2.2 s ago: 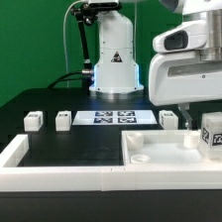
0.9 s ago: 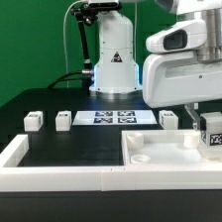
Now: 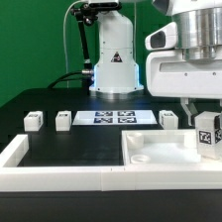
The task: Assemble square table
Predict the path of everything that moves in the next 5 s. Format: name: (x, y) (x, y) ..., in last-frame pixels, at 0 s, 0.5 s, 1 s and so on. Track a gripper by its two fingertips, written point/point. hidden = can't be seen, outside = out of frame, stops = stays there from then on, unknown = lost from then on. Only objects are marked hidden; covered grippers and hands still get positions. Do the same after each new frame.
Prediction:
gripper: (201, 125)/(218, 127) (206, 124)/(216, 128) (202, 123)/outside (198, 125)/outside (193, 128)/outside (193, 130)/outside (201, 129)/outside (201, 128)/(220, 128) (206, 126)/(220, 128) (207, 126)/(219, 129) (200, 126)/outside

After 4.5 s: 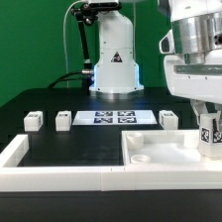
gripper: (207, 126)/(219, 129) (200, 126)/outside (194, 129)/outside (195, 131)/outside (201, 131)/outside (203, 130)/outside (203, 128)/(220, 130) (207, 127)/(217, 131) (200, 126)/outside (194, 129)/outside (190, 132)/outside

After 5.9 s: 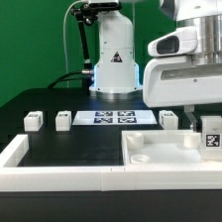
gripper: (203, 131)/(220, 130) (202, 131)/(220, 131) (204, 130)/(220, 132) (208, 129)/(218, 133) (208, 129)/(218, 133) (199, 128)/outside (193, 129)/outside (191, 133)/outside (195, 133)/outside (204, 132)/outside (203, 131)/outside

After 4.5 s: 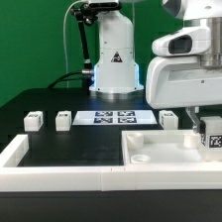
white table leg: (212, 139) (212, 139) (211, 139) (210, 138) (211, 138) (211, 138) (211, 138) (210, 138) (209, 138) (206, 138) (201, 139)
white square tabletop: (174, 152) (174, 152) (174, 152) (173, 150) (173, 150) (173, 150) (173, 150) (173, 150) (172, 150) (171, 150) (168, 149)
gripper: (204, 132)/outside (203, 131)/outside (204, 129)/(220, 132) (206, 128)/(214, 133) (202, 126)/(220, 136) (194, 127)/outside (189, 130)/outside (188, 131)/outside (198, 131)/(218, 130) (198, 130)/(217, 131) (192, 129)/(213, 132)

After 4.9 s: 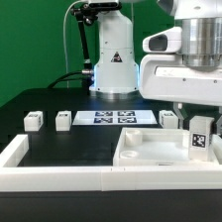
gripper: (192, 129)/(211, 132) (188, 119)/outside (184, 105)/outside (179, 104)/(220, 104) (172, 104)/(210, 102) (174, 103)/(209, 101) (168, 106)/(200, 105) (165, 106)/(196, 106) (162, 107)/(192, 106) (159, 107)/(188, 105) (155, 107)/(185, 105)

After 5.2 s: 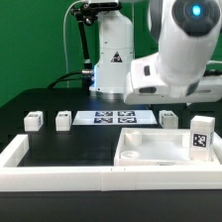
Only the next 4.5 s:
white table leg: (169, 120) (169, 120) (169, 120) (168, 120) (166, 118) (164, 110) (162, 102) (162, 97) (163, 96) (161, 98)
gripper: (154, 109)/(183, 107) (153, 112)/(181, 112) (157, 118)/(185, 118) (155, 119)/(182, 119) (161, 119)/(173, 119) (157, 115)/(169, 116) (153, 92)/(166, 92) (156, 98)/(170, 98) (154, 88)/(170, 87) (155, 92)/(171, 91)

